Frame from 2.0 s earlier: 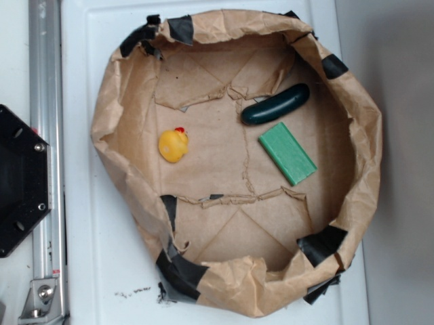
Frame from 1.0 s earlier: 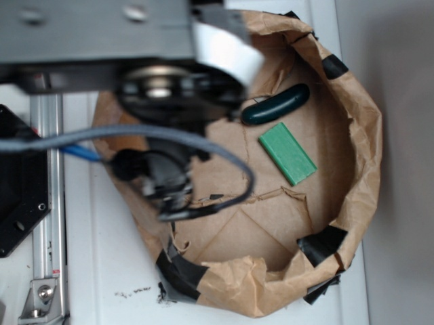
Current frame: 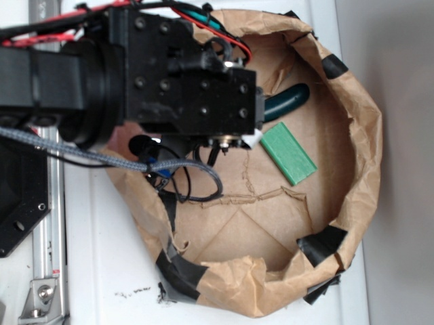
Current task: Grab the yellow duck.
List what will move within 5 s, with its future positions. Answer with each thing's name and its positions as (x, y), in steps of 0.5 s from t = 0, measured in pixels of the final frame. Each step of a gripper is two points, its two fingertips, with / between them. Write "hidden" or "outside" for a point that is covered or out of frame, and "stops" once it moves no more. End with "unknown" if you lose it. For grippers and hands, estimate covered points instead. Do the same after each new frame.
yellow rubber duck: hidden hidden (174, 145) (174, 145) (176, 145) (182, 142) (189, 137) (176, 140) (165, 140) (158, 139) (165, 138)
black robot gripper: (171, 169)/(180, 115) (169, 168)/(178, 115) (157, 164)/(168, 114) (159, 156)/(170, 109) (165, 153)/(176, 107) (171, 153)/(182, 109) (178, 153)/(188, 112) (180, 171)/(190, 122) (166, 172)/(177, 123) (155, 170)/(166, 122) (151, 160)/(163, 114)

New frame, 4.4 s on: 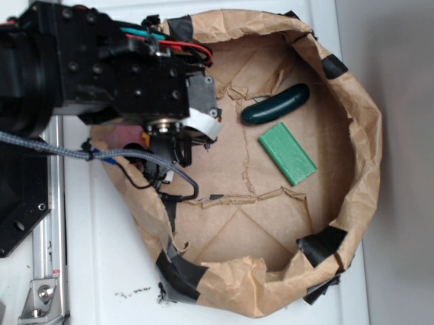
yellow rubber duck: (157, 139) (164, 139) (171, 138) (181, 138) (185, 138) (184, 138) (186, 138) (188, 138) (189, 138) (189, 138) hidden
black robot gripper: (155, 172)/(167, 123) (152, 162)/(163, 116) (149, 153)/(160, 109) (153, 150)/(165, 108) (156, 152)/(168, 109) (154, 149)/(165, 105) (164, 148)/(175, 104) (171, 150)/(182, 106) (172, 151)/(183, 108) (177, 155)/(187, 113) (180, 157)/(191, 118)

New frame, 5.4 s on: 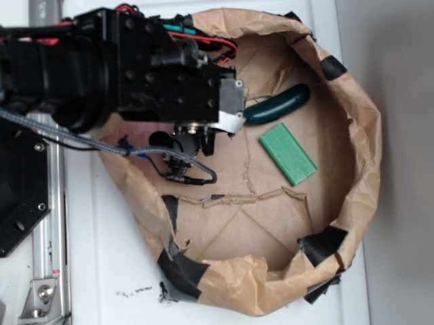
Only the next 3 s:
black robot gripper: (182, 154)/(191, 124) (184, 152)/(191, 128) (186, 158)/(193, 135) (188, 165)/(194, 142) (188, 164)/(195, 141) (187, 163)/(194, 140) (184, 150)/(191, 125)

